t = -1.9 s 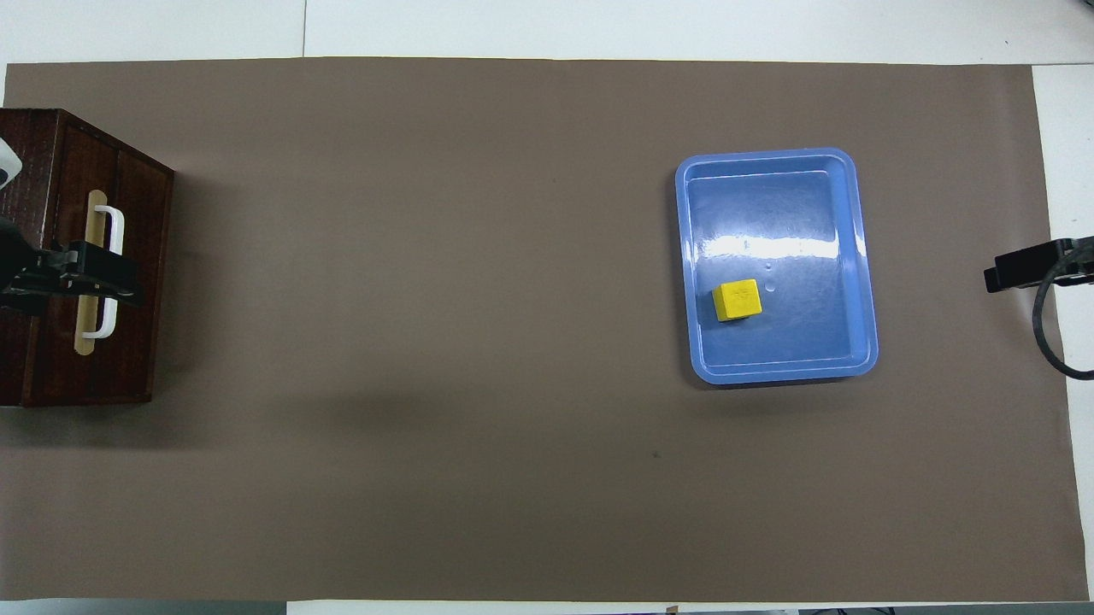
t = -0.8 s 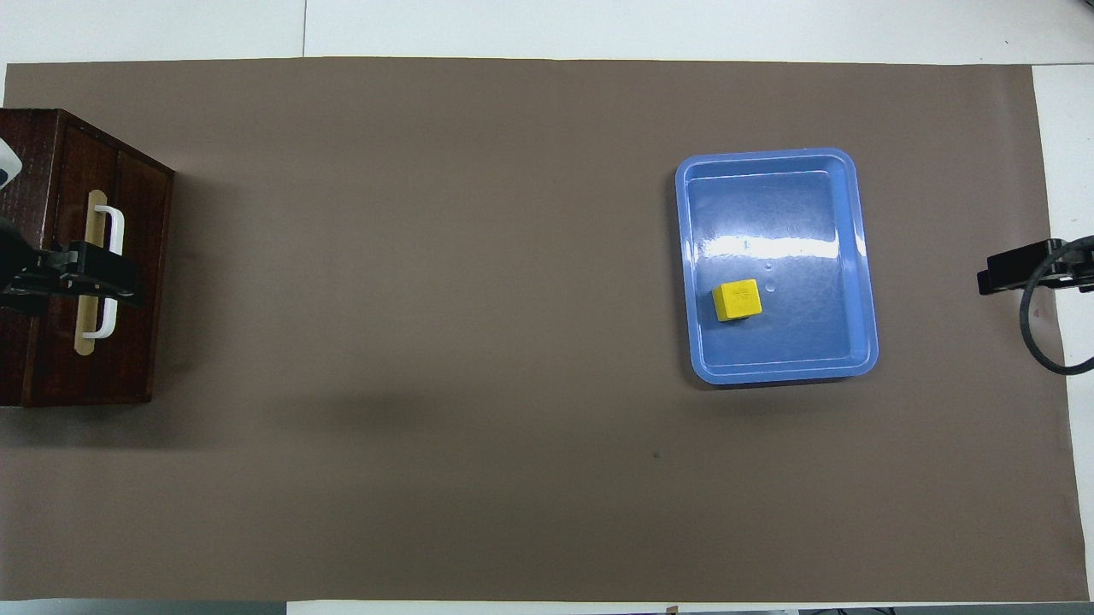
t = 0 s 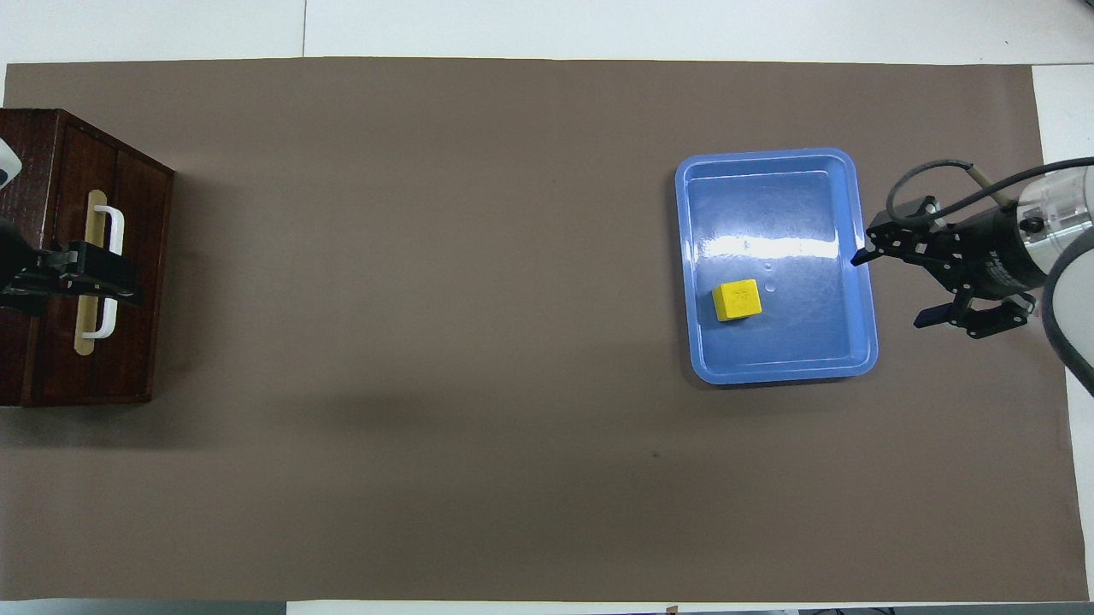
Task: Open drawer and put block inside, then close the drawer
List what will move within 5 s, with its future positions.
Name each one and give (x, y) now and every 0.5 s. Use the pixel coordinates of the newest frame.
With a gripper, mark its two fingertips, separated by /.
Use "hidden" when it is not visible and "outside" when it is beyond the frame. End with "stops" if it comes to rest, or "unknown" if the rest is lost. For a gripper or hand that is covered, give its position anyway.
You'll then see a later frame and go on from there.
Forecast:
yellow block: (737, 301) (737, 301) (737, 301) (737, 301) (737, 301) (737, 301) (737, 301) (737, 303) (736, 302) (736, 283) (677, 245)
robot's left gripper: (131, 293)/(37, 303) (131, 293)/(37, 303) (131, 293)/(37, 303) (131, 293)/(37, 303) (131, 293)/(37, 303) (131, 293)/(37, 303) (131, 293)/(37, 303) (131, 293)/(37, 303) (131, 293)/(37, 303) (131, 292)/(37, 302) (167, 266)/(76, 262)
robot's right gripper: (915, 316)/(856, 259) (812, 306)/(784, 239) (775, 318)/(758, 254) (762, 328)/(742, 269) (765, 329)/(744, 270) (752, 328)/(732, 270) (754, 331)/(733, 274) (757, 330)/(737, 273) (745, 318)/(735, 284) (747, 299)/(736, 265) (694, 261)/(683, 222)

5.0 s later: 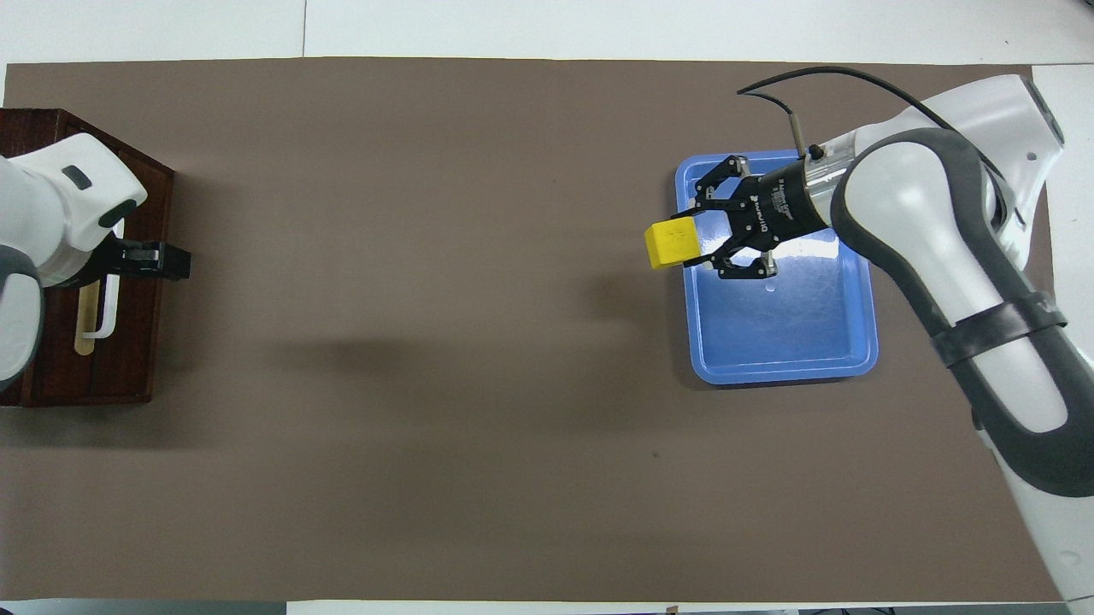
yellow block: (672, 243) (544, 261) (512, 266) (522, 260) (536, 251) (539, 248) (529, 255) (513, 263) (509, 265) (509, 265) (415, 236)
wooden drawer with white handle: (31, 266) (31, 266) (46, 265) (97, 261) (140, 261) stops
robot's left gripper: (170, 266)/(79, 261) (177, 253)/(95, 237) (182, 263)/(105, 247) (287, 251)/(215, 242) (323, 256)/(252, 248) (317, 213)/(238, 244) (394, 201)/(369, 279) (474, 224)/(483, 299) (487, 231)/(497, 291) (494, 243)/(501, 286) (428, 218)/(434, 263)
robot's right gripper: (685, 261)/(673, 222) (557, 281)/(548, 239) (528, 289)/(521, 247) (536, 283)/(529, 241) (552, 271)/(547, 228) (552, 270)/(547, 228) (545, 275)/(539, 233) (524, 287)/(517, 244) (522, 288)/(515, 245) (523, 287)/(516, 244) (537, 294)/(528, 220)

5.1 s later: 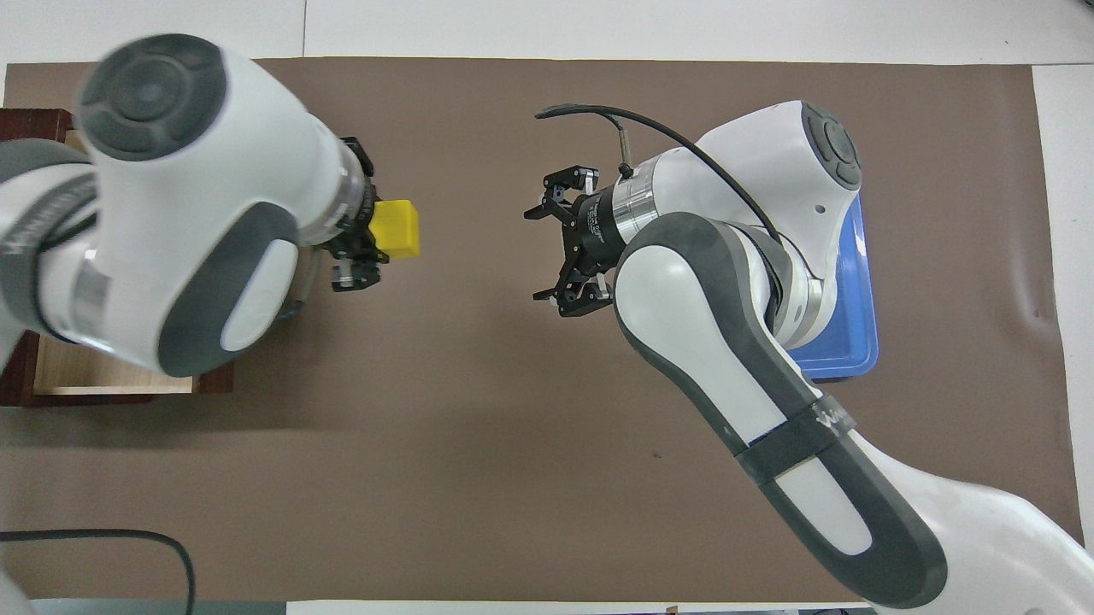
yellow block: (393, 229) (137, 227) (114, 270) (140, 281) (152, 280) (149, 280) (130, 282) hidden hidden hidden hidden
wooden drawer with white handle: (140, 261) (140, 261) (140, 261) (140, 261) (140, 261) (136, 262) (103, 265) (48, 265) (31, 266) stops
robot's left gripper: (374, 204)/(379, 252) (88, 193)/(82, 241) (105, 248)/(102, 289) (131, 257)/(127, 298) (151, 196)/(149, 273) (252, 211)/(244, 280) (184, 206)/(177, 276) (102, 209)/(88, 279) (96, 207)/(71, 277) (106, 253)/(25, 306) (138, 268)/(50, 292)
robot's right gripper: (539, 293)/(530, 219) (627, 252)/(615, 177) (769, 262)/(723, 200) (911, 258)/(839, 228) (1055, 249)/(966, 253) outside/(1006, 280) (1078, 269)/(986, 278) stops

